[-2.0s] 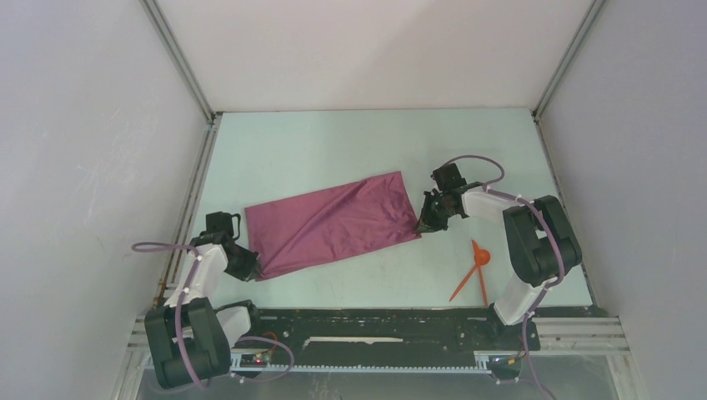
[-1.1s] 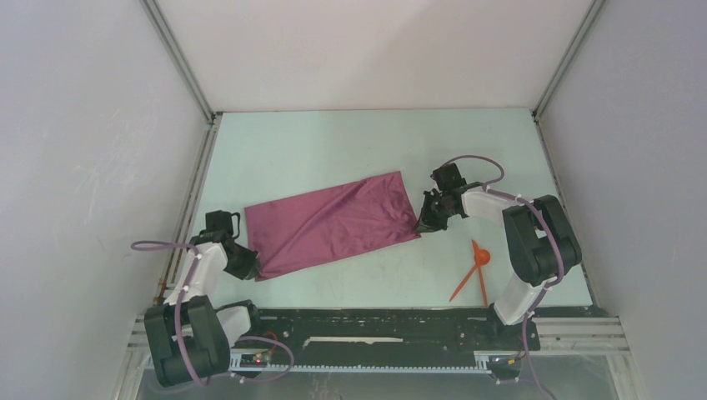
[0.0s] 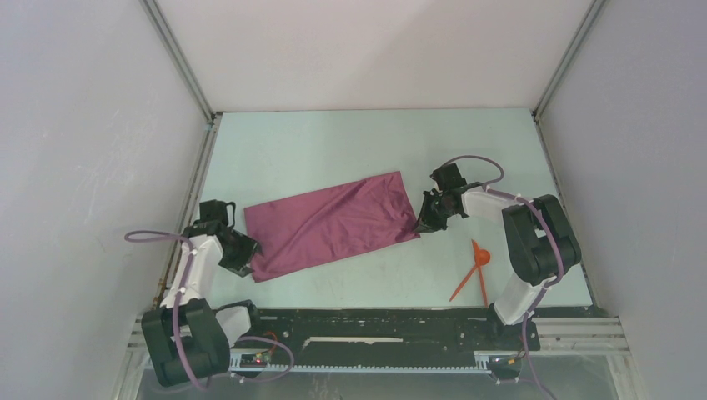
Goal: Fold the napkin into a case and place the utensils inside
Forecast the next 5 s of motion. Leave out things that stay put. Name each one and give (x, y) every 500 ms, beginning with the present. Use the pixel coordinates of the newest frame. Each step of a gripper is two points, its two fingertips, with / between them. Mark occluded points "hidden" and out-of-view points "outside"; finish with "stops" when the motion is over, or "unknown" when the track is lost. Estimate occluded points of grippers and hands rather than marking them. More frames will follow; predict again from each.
robot's left gripper: (253, 270)/(260, 256) (252, 276)/(256, 268) (254, 274)/(255, 273) (254, 275)/(255, 275) (251, 283)/(258, 270) (258, 270)/(264, 260) (259, 275)/(265, 264) (259, 274)/(266, 263) (257, 224)/(267, 208) (257, 207)/(265, 192) (251, 200)/(258, 184)
robot's right gripper: (414, 231)/(414, 231) (414, 231)/(414, 231) (413, 231)/(413, 231) (413, 231)/(413, 231) (413, 231)/(413, 231) (413, 231)/(413, 231) (411, 227)/(422, 231) (391, 222)/(409, 227) (384, 207)/(405, 214) (372, 169)/(390, 179) (378, 165)/(396, 175)

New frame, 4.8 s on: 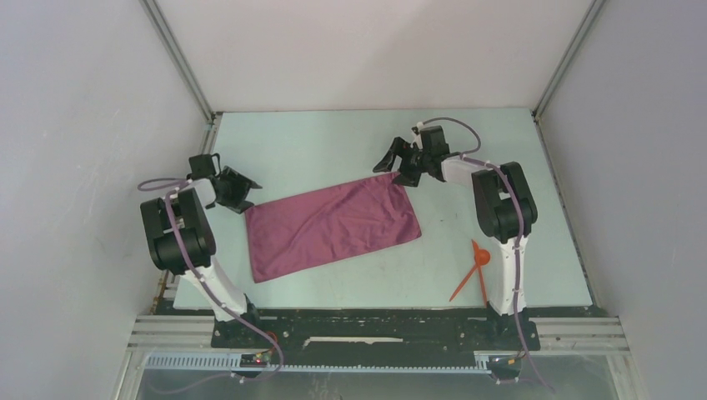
robot's left gripper: (252, 203)/(259, 188) (248, 194)/(258, 175) (261, 213)/(271, 191) (252, 208)/(261, 186) (254, 208)/(270, 188) (264, 253)/(280, 231) (259, 256)/(273, 232) (258, 278)/(269, 252) (251, 254)/(265, 228) (244, 223)/(255, 198) (240, 220)/(251, 196)
robot's right gripper: (376, 169)/(393, 180) (372, 165)/(389, 175) (370, 166)/(385, 178) (375, 159)/(390, 170) (381, 158)/(401, 167) (384, 209)/(400, 220) (385, 202)/(401, 212) (380, 181)/(396, 192) (373, 166)/(387, 178) (369, 159)/(386, 170) (361, 170)/(378, 180)

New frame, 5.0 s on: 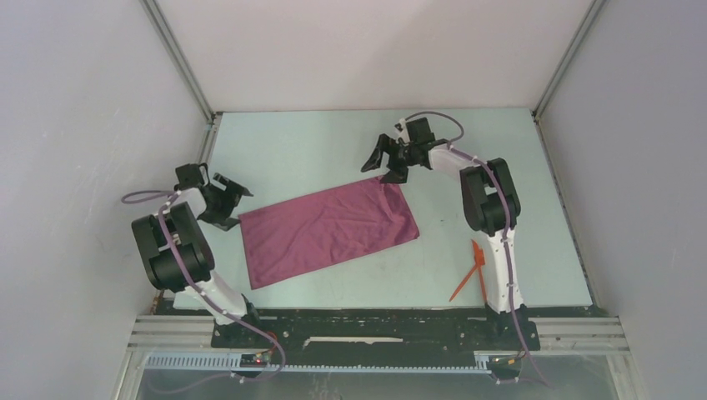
maroon cloth napkin: (325, 229) (325, 229) (325, 229) (325, 229) (325, 229) (325, 229) (332, 226) (354, 217) (379, 208) (356, 214) (352, 216)
robot's left gripper: (238, 221)/(250, 196) (253, 179)/(278, 165) (263, 186)/(289, 177) (269, 183)/(294, 175) stops
robot's right gripper: (365, 169)/(382, 179) (397, 182)/(421, 181) (396, 202)/(420, 196) (389, 211)/(412, 205) (391, 212)/(409, 208) (396, 212)/(399, 211) (399, 210)/(399, 210) (431, 199)/(431, 199) (452, 194)/(452, 194) (377, 197)/(377, 197) (349, 213)/(349, 213)

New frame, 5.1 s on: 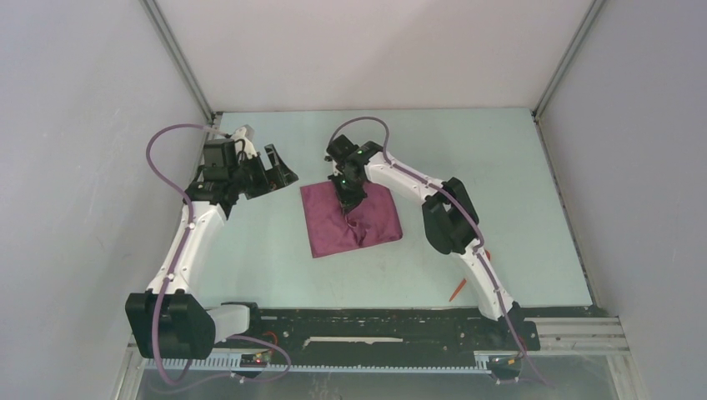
robot's left gripper: (272, 185)/(295, 177) (272, 185)/(295, 176) (273, 185)/(296, 176) (273, 184)/(296, 175) (270, 183)/(294, 174) (291, 198)/(302, 191) (297, 200)/(304, 196) (302, 197)/(303, 196) (303, 191)/(303, 191) (298, 192)/(308, 187) (309, 178)/(312, 176)
robot's right gripper: (344, 214)/(344, 214) (331, 214)/(331, 214) (326, 218)/(326, 218) (325, 222)/(325, 222) (316, 224)/(334, 223) (363, 230)/(381, 231) (389, 229)/(405, 232) (390, 231)/(404, 234) (384, 234)/(398, 236) (369, 227)/(382, 230) (361, 225)/(374, 229)

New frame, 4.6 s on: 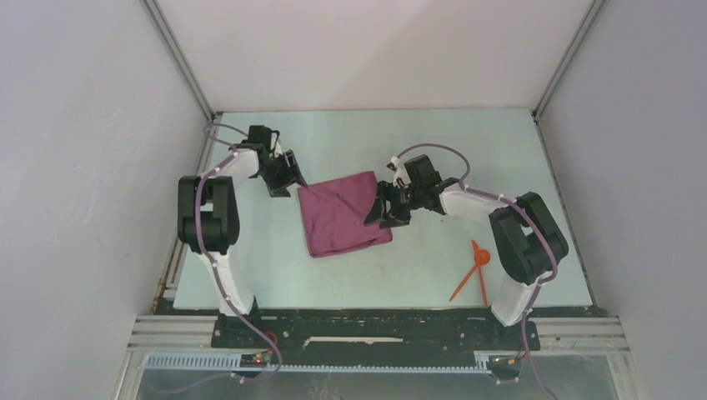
maroon cloth napkin: (345, 214) (345, 214) (345, 214) (345, 214) (345, 214) (354, 207) (366, 195) (371, 183) (371, 182) (373, 183) (367, 201)
robot's left gripper: (291, 195)/(306, 186) (311, 192)/(314, 190) (306, 192)/(311, 189) (296, 169)/(312, 161) (299, 188)/(317, 182) (303, 178)/(321, 172) (303, 185)/(320, 173) (316, 195)/(334, 187) (317, 200)/(332, 197) (326, 202)/(330, 201) (336, 233)/(336, 233)
robot's right gripper: (365, 223)/(378, 226) (361, 226)/(374, 230) (370, 231)/(384, 234) (389, 231)/(403, 238) (386, 232)/(391, 235) (400, 221)/(400, 221) (416, 177)/(416, 177) (416, 159)/(433, 162) (413, 176)/(428, 181) (406, 192)/(421, 195) (405, 217)/(420, 222)

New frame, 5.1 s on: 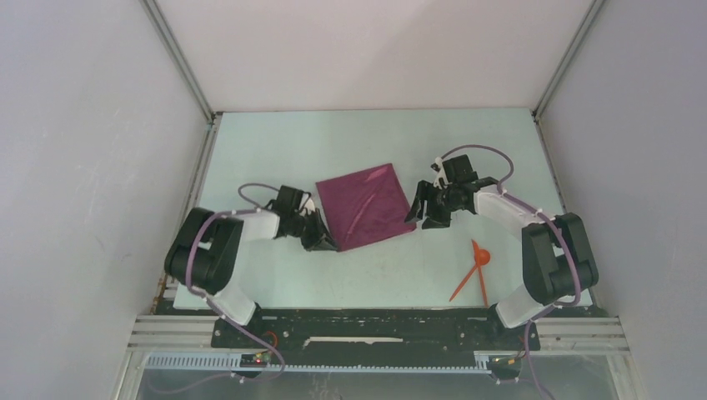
maroon cloth napkin: (366, 207) (363, 221) stops
robot's left gripper: (339, 247)/(339, 247) (332, 261)/(343, 251) (317, 207)/(324, 200) (315, 207)/(321, 202) (328, 206)/(334, 201) (309, 210)/(320, 202) (345, 229)/(353, 225) (343, 259)/(350, 256) (337, 248)/(349, 244) (334, 260)/(346, 256) (335, 260)/(346, 256)
robot's right gripper: (405, 222)/(420, 226) (406, 228)/(423, 232) (407, 232)/(420, 235) (407, 230)/(421, 233) (391, 219)/(403, 224) (395, 217)/(407, 223) (369, 180)/(379, 188) (368, 176)/(376, 185) (385, 181)/(400, 188) (411, 229)/(420, 232) (409, 227)/(415, 230)

